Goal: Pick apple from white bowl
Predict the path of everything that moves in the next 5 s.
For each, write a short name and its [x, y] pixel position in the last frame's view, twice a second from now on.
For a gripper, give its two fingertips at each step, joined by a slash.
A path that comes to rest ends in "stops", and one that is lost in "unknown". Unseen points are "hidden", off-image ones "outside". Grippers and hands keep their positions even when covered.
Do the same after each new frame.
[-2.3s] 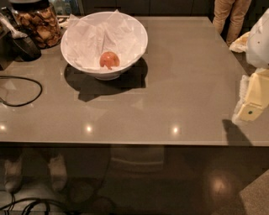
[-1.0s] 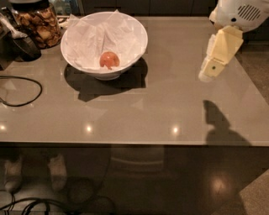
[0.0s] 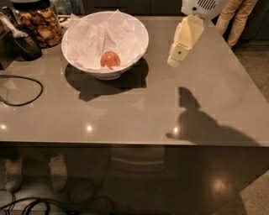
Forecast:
robot gripper: [172, 63]/[185, 8] [165, 58]/[177, 5] [160, 54]/[172, 4] [156, 52]/[168, 3] [153, 52]/[165, 4] [147, 51]/[157, 4] [139, 50]/[148, 4] [132, 48]/[139, 3] [129, 46]/[134, 2] [125, 47]/[130, 4] [124, 50]/[128, 8]

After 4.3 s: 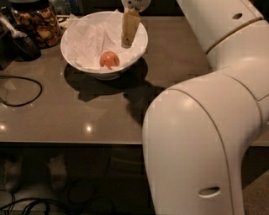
robot gripper: [126, 46]/[131, 3] [124, 49]/[129, 6] [123, 52]/[127, 10] [122, 54]/[126, 13] [120, 56]/[123, 15] [117, 58]/[120, 17] [114, 59]/[117, 19] [112, 60]/[114, 20] [111, 62]/[113, 22] [110, 63]/[112, 24] [110, 63]/[112, 25]

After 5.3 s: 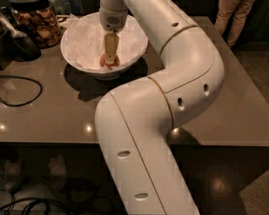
red apple: [110, 61] [110, 61] [110, 61] [110, 61] [110, 61] [110, 61] [110, 61] [110, 61] [110, 61] [111, 56] [113, 52]
robot gripper: [110, 63]/[112, 25] [111, 62]/[113, 25] [111, 64]/[113, 27] [111, 66]/[113, 30] [112, 67]/[113, 39] [113, 68]/[112, 49] [113, 67]/[111, 54] [113, 67]/[111, 54] [113, 67]/[111, 54] [113, 62]/[112, 48] [115, 58]/[114, 45]

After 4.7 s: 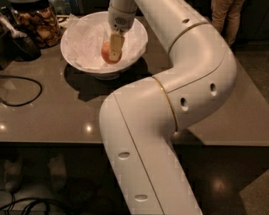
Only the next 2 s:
red apple: [111, 53] [113, 52] [112, 49] [109, 44] [107, 39]
robot gripper: [113, 59]/[113, 45] [115, 58]/[115, 44] [114, 55]/[114, 41] [112, 51]/[112, 36] [110, 47]/[109, 31]

